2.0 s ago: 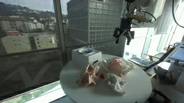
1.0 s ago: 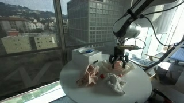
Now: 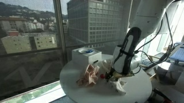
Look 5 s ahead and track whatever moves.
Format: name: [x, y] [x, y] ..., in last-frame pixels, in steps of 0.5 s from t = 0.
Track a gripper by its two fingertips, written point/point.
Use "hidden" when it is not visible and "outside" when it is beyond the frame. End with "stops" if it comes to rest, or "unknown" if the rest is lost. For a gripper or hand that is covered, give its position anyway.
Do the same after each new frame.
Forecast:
white cloth: [116, 83] [117, 83] [117, 81] [116, 74] [115, 65] [115, 57] [116, 60] [118, 66] [119, 69] stops
gripper: [116, 81]/[107, 82] [114, 82]/[110, 83] [114, 79]/[114, 79] [117, 65]/[116, 65] [119, 50]/[118, 50] [118, 42]/[117, 42] [119, 52]/[118, 52] [117, 57]/[116, 57] [116, 63]/[115, 63] [119, 56]/[115, 56] [115, 58]/[107, 58]

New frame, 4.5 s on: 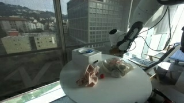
white and red plastic bag: [118, 68] [118, 68] [118, 68] [118, 68] [118, 68] [118, 68] [119, 68] [118, 67] [116, 67] [113, 69] [112, 69]
gripper: [120, 55]/[115, 55] [115, 59]/[107, 59] [109, 70]/[101, 71] [107, 68]/[100, 71] [107, 68]/[101, 70] [106, 69]/[103, 70] [108, 73]/[108, 73] [107, 65]/[106, 64] [105, 63]/[105, 63] [106, 66]/[104, 65] [108, 59]/[101, 59]

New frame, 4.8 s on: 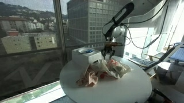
pink cloth: [89, 76] [89, 76] [89, 76] [89, 77] [89, 77] [91, 70] [96, 57] [111, 50] [117, 52] [114, 59] [113, 63]
gripper: [110, 60]/[105, 60] [102, 63]/[93, 64] [93, 73]/[84, 75] [92, 74]/[85, 77] [91, 75]/[87, 77] [90, 67]/[89, 68] [96, 52]/[94, 52] [111, 42]/[110, 41] [122, 48]/[120, 47] [115, 55]/[113, 55] [114, 57]/[112, 57]

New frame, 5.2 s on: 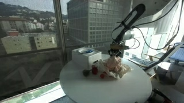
pink cloth: [114, 64] [113, 68] [113, 68] [113, 67] stops
red plush radish with green leaves: [91, 72] [91, 72] [91, 72] [91, 72] [91, 72] [91, 72] [91, 72] [91, 72] [91, 72] [91, 65] [100, 60]
gripper: [114, 60]/[113, 59] [113, 66]/[111, 66] [111, 66]/[109, 66] [114, 60]/[110, 61] [113, 50]/[105, 52] [102, 61]/[93, 63] [99, 68]/[92, 70] [98, 69]/[92, 71] [97, 71]/[94, 72] [96, 64]/[95, 64] [107, 50]/[105, 50]

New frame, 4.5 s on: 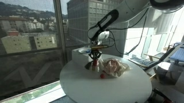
red plush radish with green leaves: [91, 64] [101, 60] [109, 57] [109, 61] [108, 66] stops
gripper: [96, 62]/[95, 63] [108, 50]/[106, 50] [113, 57]/[112, 57] [113, 65]/[112, 65] [113, 68]/[112, 68] [115, 61]/[110, 62] [114, 54]/[106, 55] [108, 63]/[99, 64] [108, 71]/[100, 72] [108, 74]/[100, 75] [107, 73]/[99, 75]

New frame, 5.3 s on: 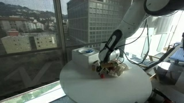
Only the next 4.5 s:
small red toy fruit: [102, 76] [104, 76] [105, 73] [107, 64] [108, 60] [109, 63] stops
gripper: [107, 74]/[99, 75] [106, 75]/[102, 76] [106, 72]/[102, 72] [108, 57]/[104, 57] [110, 61]/[106, 61] [112, 64]/[107, 65] [112, 57]/[105, 58] [104, 59]/[97, 60] [99, 65]/[91, 66] [97, 67]/[89, 68]

